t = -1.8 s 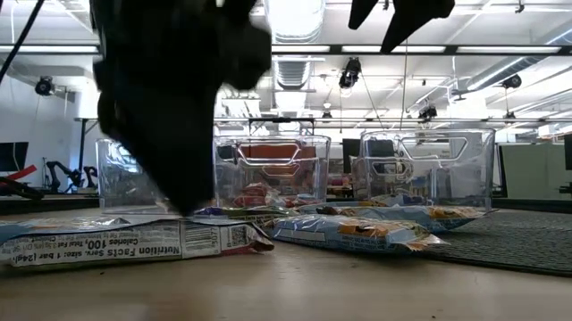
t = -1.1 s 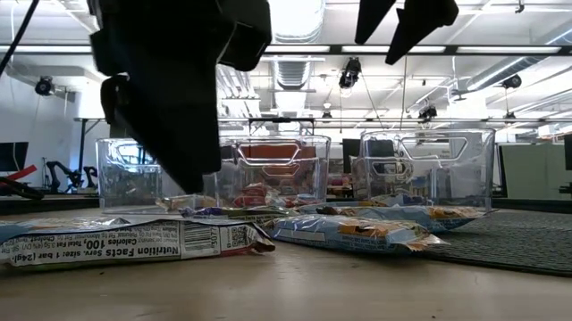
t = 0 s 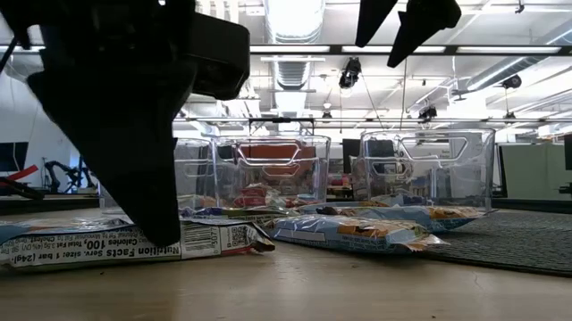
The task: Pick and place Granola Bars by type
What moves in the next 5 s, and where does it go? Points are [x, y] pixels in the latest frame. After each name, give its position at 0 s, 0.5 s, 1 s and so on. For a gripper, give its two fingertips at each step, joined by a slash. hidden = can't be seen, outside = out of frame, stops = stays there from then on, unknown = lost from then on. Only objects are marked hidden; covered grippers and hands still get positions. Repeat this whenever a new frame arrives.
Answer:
red and white granola bar: [130, 242] [146, 222] [172, 171] [239, 56] [262, 156] [272, 197] stops
robot's left gripper: [165, 243]/[170, 245] [161, 225]/[163, 238] [191, 157]/[194, 156] [249, 32]/[251, 30] [270, 102]/[278, 99] [256, 69]/[268, 60] [226, 9]/outside [204, 23]/outside [198, 28]/[209, 4] [191, 35]/[201, 13] [184, 49]/[195, 30]
robot's right gripper: [360, 49]/[390, 67] [363, 56]/[392, 71] [358, 43]/[387, 59] outside/[392, 21] [363, 2]/[393, 24] [360, 10]/[390, 31] [381, 28]/[402, 59] [439, 29]/[453, 70] [500, 153]/[445, 161] [413, 197]/[381, 193] [415, 241]/[385, 231]

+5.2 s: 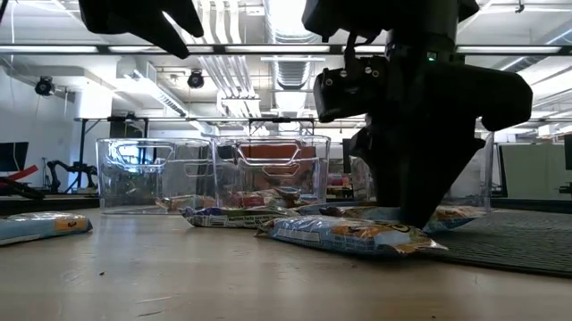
blue granola bar: [407, 218] [374, 133] [342, 47] [356, 60] [343, 36] [341, 6] [347, 1] [341, 1] [331, 2] [329, 17] [232, 71]
robot's left gripper: [185, 51]/[197, 33] [187, 52]/[199, 35] [167, 35]/[183, 20] [146, 37]/[162, 25] [175, 17]/[187, 0] [214, 2]/outside outside outside outside [286, 10]/[284, 11] [209, 55]/[212, 59]
robot's right gripper: [416, 244]/[393, 236] [384, 140]/[379, 144] [331, 51]/[337, 57] [358, 73]/[364, 77] [317, 20]/[320, 31] [323, 4]/[323, 19] outside outside/[324, 7] outside/[318, 4] outside/[318, 19] [344, 48]/[354, 71]

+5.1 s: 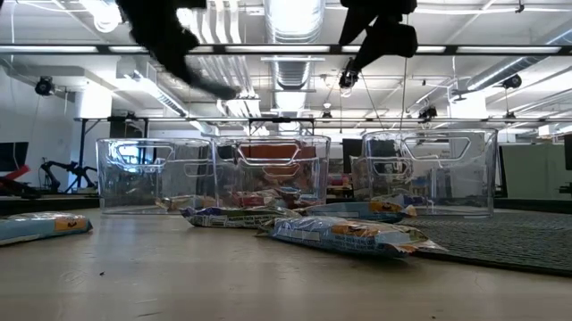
blue granola bar: [207, 84] [190, 131] [155, 186] [142, 204] stops
blue granola bar: [349, 236] [349, 236] [349, 236] [349, 236] [349, 236] [349, 236] [349, 236] [349, 236] [345, 237] [346, 233] [279, 64]
robot's left gripper: [183, 73]/[186, 76] [168, 127]/[172, 130] [154, 117]/[165, 119] [199, 13]/outside outside outside outside outside outside outside outside
robot's right gripper: [343, 48]/[354, 70] [341, 49]/[353, 70] [346, 43]/[355, 67] [355, 82]/[364, 108] [324, 129]/[349, 157] [290, 201]/[326, 212] [314, 219]/[348, 223] [346, 222]/[384, 228] [334, 271]/[377, 267] [361, 257]/[374, 253] [297, 78]/[303, 88]

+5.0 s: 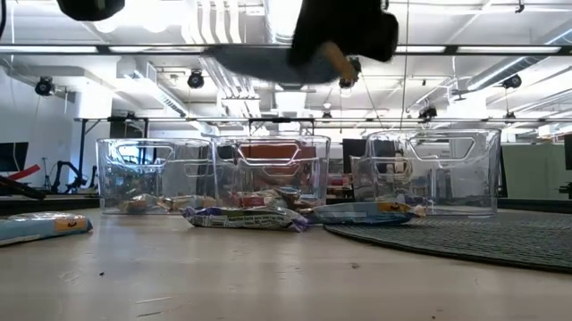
blue granola bar: [279, 64] [267, 41] [262, 31] [261, 30] [260, 29] [258, 29] [256, 30] [251, 47] [218, 61] [184, 108] [162, 185]
robot's left gripper: outside [179, 10]/outside [197, 32]/outside [210, 20]/outside [213, 21]/outside [221, 29]/[228, 0] [227, 23]/[230, 9] [226, 36]/[229, 26] [200, 40]/[204, 36] [175, 90]/[178, 91] [174, 111]/[179, 121]
robot's right gripper: [297, 78]/[303, 88] [281, 50]/[287, 59] [278, 39]/[283, 48] [278, 38]/[283, 47] [278, 39]/[283, 48] [269, 36]/[275, 46] [269, 36]/[275, 46] [277, 39]/[288, 58] [333, 30]/[347, 41] [353, 47]/[366, 53] [364, 64]/[375, 67]

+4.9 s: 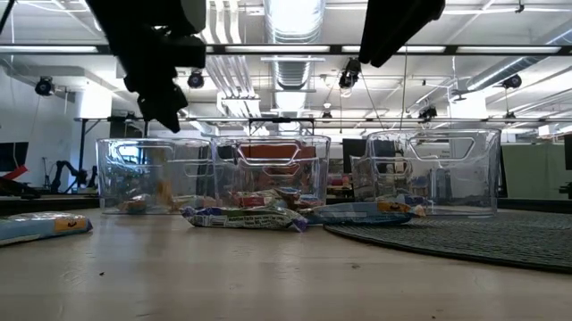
blue granola bar: [163, 183] [159, 201] stops
blue granola bar: [34, 228] [34, 228] [34, 228] [34, 228] [34, 228] [34, 228] [38, 221] [45, 205] [53, 189] [98, 129] [159, 95]
robot's left gripper: [173, 114]/[177, 123] [183, 61]/[190, 56] [154, 27]/[165, 6] [40, 124]/[53, 115] [33, 195]/[50, 189] [23, 201]/[43, 198] [24, 215]/[47, 213] [22, 232]/[44, 235] [30, 230]/[44, 232] [143, 87]/[155, 77] [166, 95]/[175, 91]
robot's right gripper: [363, 62]/[374, 65] [365, 69]/[374, 73] [373, 71]/[380, 77] [379, 72]/[386, 83] [371, 68]/[381, 81] [371, 69]/[381, 81] [367, 70]/[377, 81] [365, 72]/[375, 82] [364, 73]/[374, 83] [362, 73]/[372, 82] [356, 75]/[367, 84]

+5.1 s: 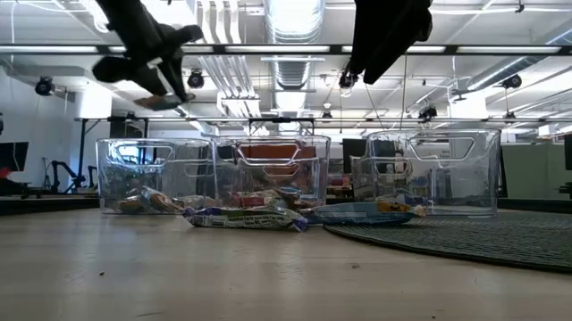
blue granola bar: [164, 102] [187, 158] [190, 203] stops
robot's left gripper: [172, 99]/[181, 95] [175, 126]/[186, 122] [184, 110]/[196, 105] [148, 87]/[150, 72] [76, 92]/[66, 72] [99, 89]/[93, 70] [100, 88]/[94, 69] [113, 88]/[109, 70] [115, 87]/[113, 70] [117, 89]/[116, 72] [116, 91]/[115, 75]
robot's right gripper: [355, 75]/[367, 84] [355, 75]/[367, 84] [360, 78]/[370, 86] [359, 80]/[369, 87] [364, 79]/[372, 89] [469, 71]/[448, 87] [409, 144]/[398, 150] [370, 185]/[366, 185] [364, 154]/[362, 148] [392, 191]/[393, 182] [373, 214]/[386, 209]

